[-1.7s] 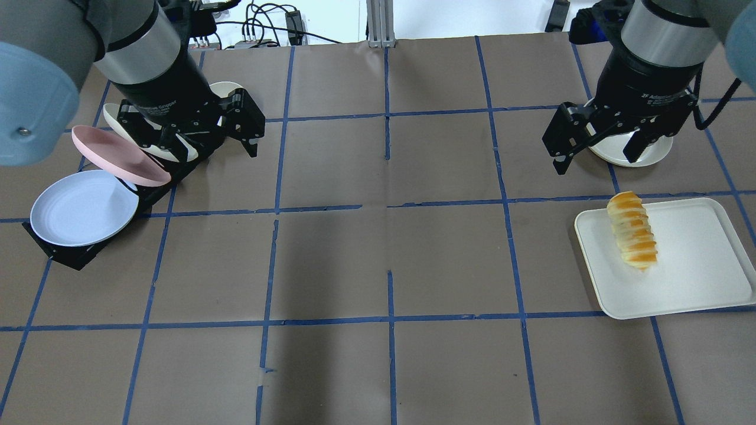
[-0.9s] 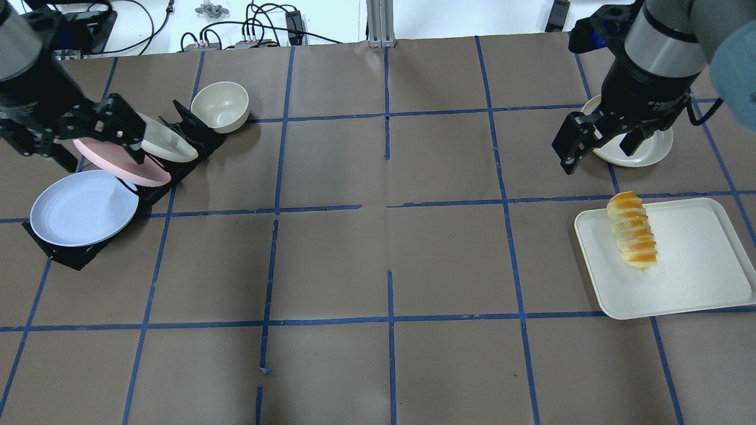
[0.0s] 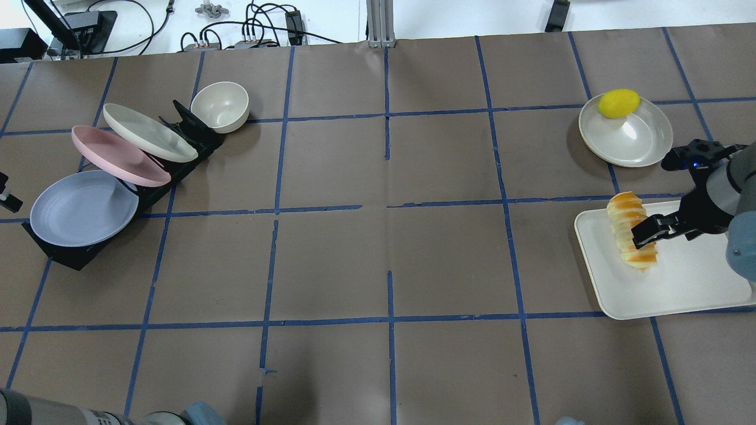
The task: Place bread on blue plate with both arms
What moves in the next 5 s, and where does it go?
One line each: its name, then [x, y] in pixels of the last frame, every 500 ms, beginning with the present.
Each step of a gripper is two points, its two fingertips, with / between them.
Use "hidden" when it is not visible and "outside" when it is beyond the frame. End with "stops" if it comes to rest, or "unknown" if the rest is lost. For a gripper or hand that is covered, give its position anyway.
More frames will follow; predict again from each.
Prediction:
blue plate: [84, 208] [84, 208] [84, 208] [84, 208] [84, 209] [74, 209] [53, 207] [43, 205] [85, 206] [204, 211] [320, 193]
golden bread roll: [632, 230] [632, 230] [632, 230] [632, 230] [632, 230] [633, 227] [648, 222] [674, 209] [680, 186] [629, 162] [557, 156]
robot's left gripper: outside/[18, 206] outside/[16, 195] [31, 197]/[59, 188] [50, 199]/[75, 191] [60, 202]/[69, 199] [48, 198]/[51, 197] [14, 196]/[17, 195] outside [18, 191]/[22, 190] [161, 197]/[165, 196] [281, 180]/[285, 178]
robot's right gripper: [637, 242]/[684, 235] [632, 237]/[673, 232] [629, 225]/[668, 220] [616, 223]/[653, 220] [615, 224]/[647, 221] [625, 223]/[633, 223] [634, 210]/[639, 210] [667, 209]/[673, 208] [676, 172]/[683, 171] [609, 148]/[617, 146] [535, 143]/[542, 143]

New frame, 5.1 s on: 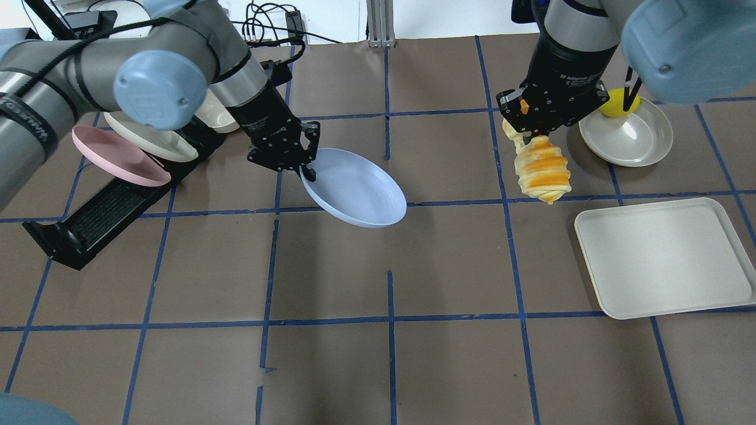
blue plate: [353, 188] [381, 185] [396, 192] [387, 200] [384, 206] stops
golden bread roll: [536, 155] [521, 153] [502, 150] [476, 158] [434, 181] [396, 205] [391, 210] [391, 207] stops
robot's left gripper: [307, 179]/[311, 178] [349, 178]/[352, 177] [357, 181]/[361, 180] [328, 174]/[358, 162] [251, 151]/[298, 141] [171, 149]/[231, 138] [178, 154]/[241, 146] [188, 149]/[250, 146] [172, 150]/[234, 147] stops
robot's right gripper: [529, 144]/[536, 143] [515, 146]/[521, 145] [498, 139]/[504, 139] [480, 139]/[486, 138] [422, 166]/[427, 165] [388, 195]/[392, 193] [381, 202]/[385, 200] [374, 204]/[390, 195] [364, 204]/[401, 184] [399, 173]/[441, 155] [497, 113]/[550, 97]

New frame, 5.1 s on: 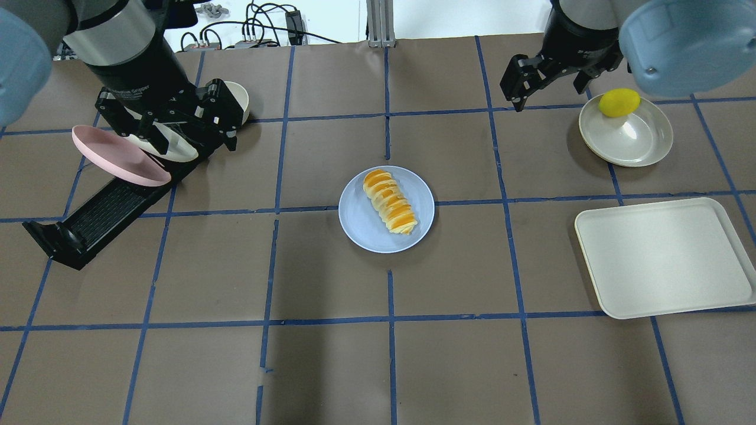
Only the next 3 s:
robot's right gripper: [516, 106]/[573, 90] [540, 120]/[604, 105] [535, 144]/[599, 131] [534, 161]/[595, 148] stops

